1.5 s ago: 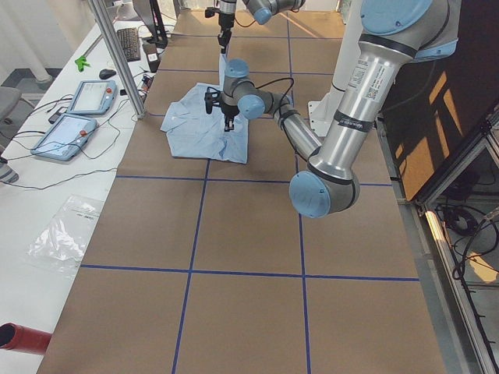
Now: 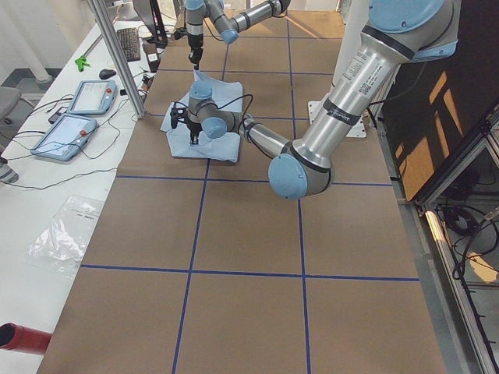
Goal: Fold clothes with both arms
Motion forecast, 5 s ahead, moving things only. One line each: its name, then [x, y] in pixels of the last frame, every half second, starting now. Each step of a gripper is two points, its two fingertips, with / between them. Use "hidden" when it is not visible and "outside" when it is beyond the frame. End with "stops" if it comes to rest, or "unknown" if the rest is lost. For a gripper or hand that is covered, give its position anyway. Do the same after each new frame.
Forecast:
light blue shirt: [207, 120] [207, 120] [207, 121] [207, 121] [207, 121] [207, 121] [208, 121] [214, 115] [224, 110] [237, 106] [250, 102]
robot's left gripper: [193, 144]/[193, 143] [188, 147]/[188, 139] [186, 149]/[185, 133] [187, 144]/[186, 127] [188, 140]/[187, 123] [188, 140]/[187, 123] [188, 138]/[187, 121] [189, 135]/[188, 118] [192, 130]/[190, 113] [198, 130]/[196, 113] [212, 130]/[210, 114]
robot's right gripper: [197, 70]/[197, 70] [195, 72]/[198, 68] [208, 73]/[211, 67] [233, 81]/[235, 74] [239, 86]/[241, 80] [238, 87]/[239, 83] [239, 85]/[239, 85] [243, 81]/[243, 81] [266, 68]/[266, 68] [299, 72]/[299, 72] [307, 76]/[304, 73]

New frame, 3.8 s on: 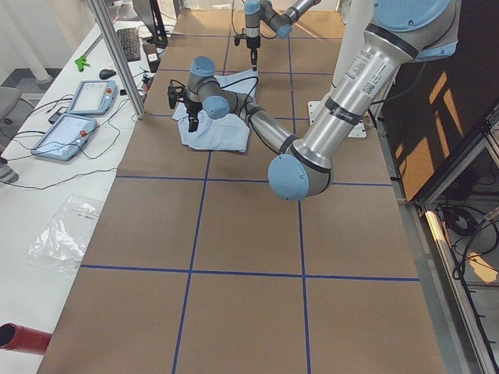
light blue shirt: [218, 111] [232, 108] [245, 104] [254, 101] [254, 101] [254, 101] [252, 102] [249, 105] [246, 107] [241, 108] [236, 109]
robot's left gripper: [191, 132]/[189, 115] [195, 129]/[193, 112] [204, 129]/[202, 112] [232, 134]/[228, 118] [249, 140]/[244, 126] [249, 142]/[244, 130] [248, 142]/[245, 133] [245, 135]/[245, 135] [216, 131]/[216, 131] [185, 131]/[185, 131] [177, 124]/[177, 124]
robot's right gripper: [255, 72]/[255, 72] [284, 69]/[284, 69] [310, 75]/[309, 74] [292, 73]/[289, 68] [277, 70]/[275, 66] [275, 69]/[273, 65] [274, 68]/[272, 64] [273, 68]/[271, 63] [271, 66]/[269, 62] [268, 66]/[266, 61] [265, 67]/[264, 62]

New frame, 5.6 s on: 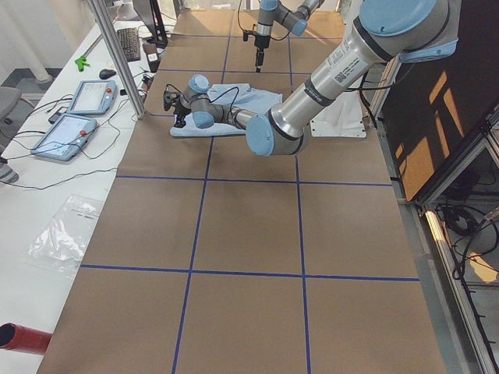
robot's left gripper: [176, 126]/[176, 116] [184, 129]/[184, 113] [187, 130]/[187, 113] [188, 131]/[188, 114] [188, 130]/[188, 113] [190, 128]/[190, 111] [225, 124]/[222, 107] [271, 121]/[265, 106] [286, 130]/[280, 118] [287, 132]/[281, 121] [286, 132]/[282, 124]
robot's right gripper: [258, 73]/[257, 67] [249, 87]/[247, 79] [248, 97]/[243, 88] [247, 101]/[242, 91] [240, 94]/[235, 83] [232, 81]/[227, 71] [236, 76]/[232, 68] [243, 70]/[241, 64] stops

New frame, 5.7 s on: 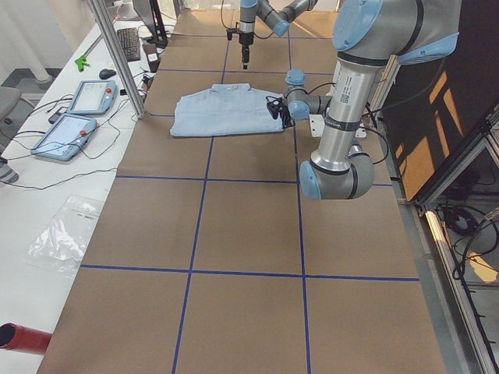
light blue shirt: [229, 111] [229, 111] [229, 111] [229, 111] [229, 111] [229, 111] [230, 111] [230, 111] [231, 110] [245, 107] [251, 107]
robot's left gripper: [285, 129]/[283, 126] [283, 125]/[283, 124] [282, 123]/[282, 123] [281, 122]/[281, 122] [281, 122]/[281, 121] [281, 122]/[281, 121] [281, 122]/[281, 121] [281, 121]/[281, 121] [283, 117]/[283, 117] [295, 109]/[295, 109] [313, 97]/[313, 97]
robot's right gripper: [245, 70]/[244, 64] [249, 71]/[249, 65] [261, 85]/[265, 78] [272, 95]/[277, 87] [276, 100]/[281, 91] [276, 102]/[281, 93] [276, 100]/[278, 97] [275, 97]/[275, 97] [276, 93]/[276, 93] [290, 84]/[291, 84] [303, 79]/[303, 79]

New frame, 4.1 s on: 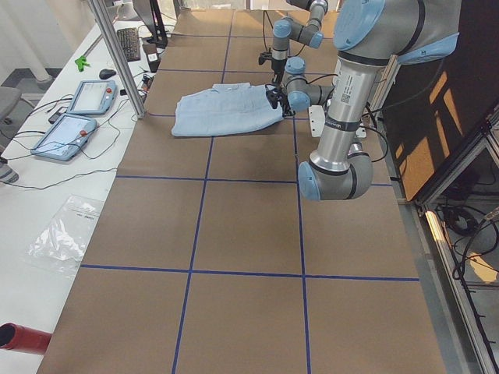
light blue shirt: [232, 110] [247, 107] [251, 107] [250, 108] [247, 108] [241, 108] stops
robot's left gripper: [284, 116]/[284, 116] [298, 108]/[298, 108] [313, 97]/[313, 97] [290, 94]/[290, 94] [254, 95]/[254, 95] [231, 103]/[231, 103] [221, 106]/[221, 106] [217, 106]/[217, 106] [209, 113]/[204, 101] [213, 122]/[207, 106] [210, 139]/[210, 122]
robot's right gripper: [277, 92]/[277, 92] [293, 83]/[293, 83] [302, 79]/[302, 79] [277, 72]/[277, 72] [252, 72]/[252, 72] [233, 80]/[233, 79] [223, 86]/[223, 86] [219, 90]/[219, 90] [213, 87]/[217, 83] [218, 88]/[222, 81] [219, 78]/[219, 70]

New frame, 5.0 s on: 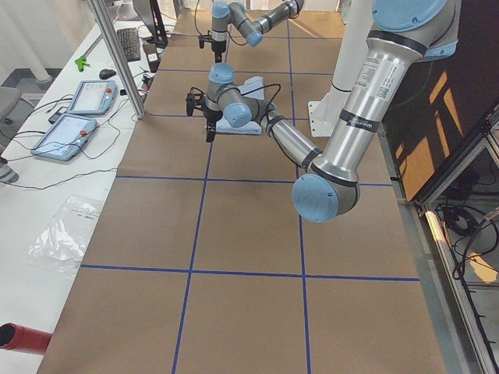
robot's left gripper: [209, 140]/[209, 123] [184, 171]/[192, 154] [188, 223]/[200, 201] [204, 258]/[214, 232] [205, 265]/[216, 239] [211, 274]/[219, 247] [213, 272]/[221, 245] [219, 258]/[225, 232] [221, 261]/[227, 234] stops
robot's right gripper: [219, 77]/[218, 69] [216, 44]/[213, 36] [227, 19]/[225, 12] [236, 12]/[235, 6] [242, 11]/[241, 5] [242, 11]/[242, 4] [244, 11]/[244, 6] [245, 11]/[245, 5] [244, 9]/[244, 3] [246, 10]/[247, 4] [247, 10]/[248, 4]

